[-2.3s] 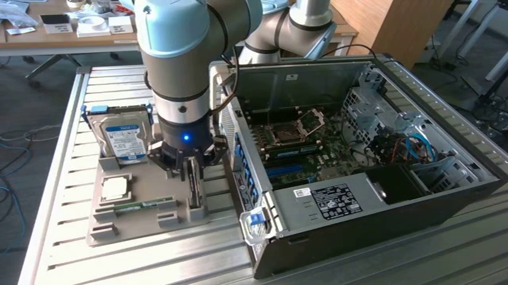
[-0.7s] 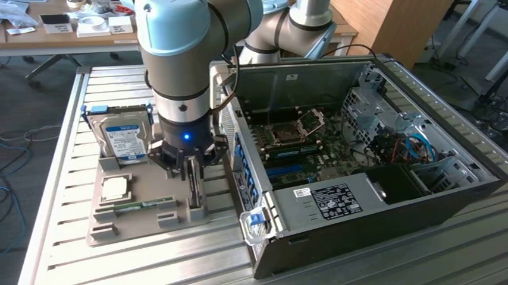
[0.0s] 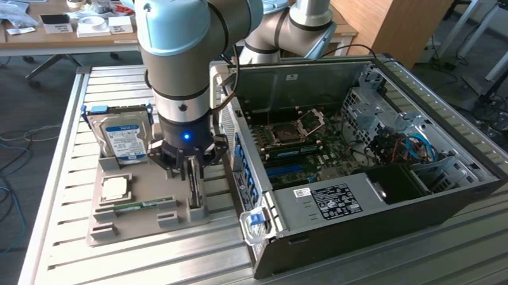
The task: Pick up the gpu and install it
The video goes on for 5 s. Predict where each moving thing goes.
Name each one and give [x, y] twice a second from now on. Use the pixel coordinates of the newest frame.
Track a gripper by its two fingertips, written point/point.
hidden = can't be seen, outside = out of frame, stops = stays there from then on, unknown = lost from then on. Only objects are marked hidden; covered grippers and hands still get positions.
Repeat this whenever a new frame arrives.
green graphics card with black fan: [193, 179] [193, 179] [194, 179] [194, 179] [194, 179] [194, 179] [193, 177] [193, 174] [193, 170] [192, 165] [192, 161]
gripper: [201, 175]/[184, 177] [201, 175]/[185, 177] [197, 176]/[188, 177] [197, 176]/[188, 177] [197, 176]/[188, 177] [197, 175]/[188, 177] [197, 175]/[188, 176] [197, 172]/[188, 173] [196, 168]/[187, 169] [196, 163]/[186, 165] [195, 159]/[186, 160]

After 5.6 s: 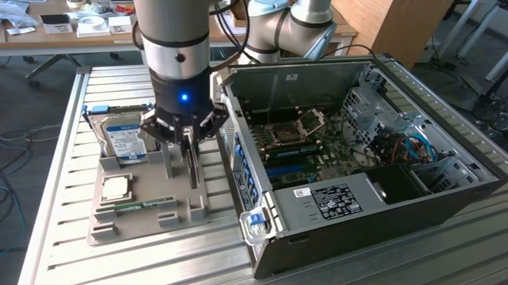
green graphics card with black fan: [191, 155] [191, 149] [190, 143] [189, 137] [189, 129] [188, 123] [187, 118] [187, 113] [187, 108] [191, 106] [197, 104]
gripper: [195, 152]/[185, 153] [194, 146]/[184, 147] [194, 140]/[183, 142] [193, 135]/[183, 136] [192, 127]/[182, 128] [191, 117]/[180, 118] [191, 108]/[179, 109] [190, 103]/[178, 105] [190, 103]/[178, 104] [192, 103]/[180, 104] [197, 102]/[185, 103]

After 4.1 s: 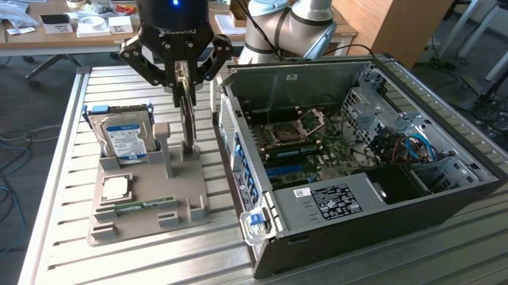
green graphics card with black fan: [187, 107] [192, 105] [198, 103] [205, 102] [219, 99] [234, 98] [250, 96] [262, 94] [275, 92] [287, 91] [299, 89]
gripper: [190, 103]/[178, 104] [192, 102]/[181, 104] [198, 101]/[186, 103] [208, 100]/[197, 101] [221, 98]/[210, 99] [235, 96]/[225, 97] [249, 94]/[239, 95] [262, 92]/[252, 93] [275, 90]/[265, 91] [288, 88]/[278, 89] [300, 87]/[291, 88]

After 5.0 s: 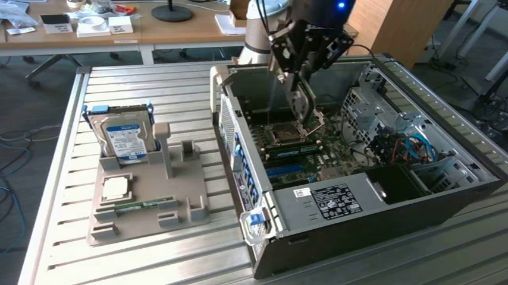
green graphics card with black fan: [299, 89] [309, 88] [320, 87] [329, 86] [336, 85] [338, 85] [338, 85] [338, 85] [340, 85] [343, 85] [346, 84]
gripper: [300, 87]/[291, 88] [310, 86]/[301, 87] [321, 85]/[313, 86] [332, 84]/[323, 85] [339, 83]/[330, 84] [341, 83]/[333, 84] [341, 83]/[333, 84] [341, 83]/[333, 84] [342, 83]/[334, 83] [348, 82]/[340, 83] [352, 82]/[344, 83]

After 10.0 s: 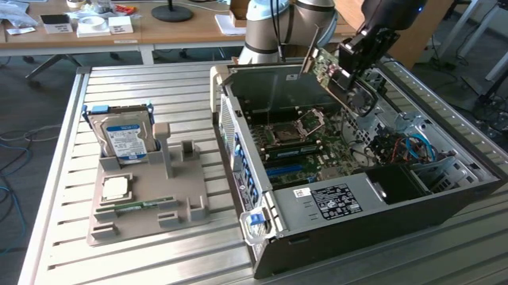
green graphics card with black fan: [343, 82] [342, 82] [340, 83] [338, 83] [336, 84] [335, 85] stops

